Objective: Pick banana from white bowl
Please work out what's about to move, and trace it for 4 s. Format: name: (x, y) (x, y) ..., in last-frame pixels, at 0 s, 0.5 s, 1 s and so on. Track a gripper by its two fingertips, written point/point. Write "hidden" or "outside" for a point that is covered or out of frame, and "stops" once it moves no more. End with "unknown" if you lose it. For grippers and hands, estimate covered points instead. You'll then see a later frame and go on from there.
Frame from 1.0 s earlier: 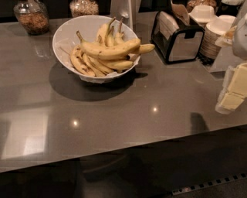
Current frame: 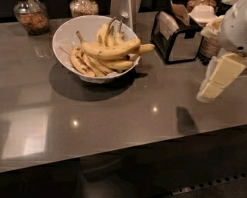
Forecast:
robot gripper: (202, 99)/(202, 33) (175, 84)/(176, 23) (153, 72)/(151, 15) (139, 70)/(130, 16) (129, 70)/(115, 18) (122, 71)/(110, 27) (117, 65)/(109, 38) (115, 60)/(110, 44) (118, 60)/(114, 44)

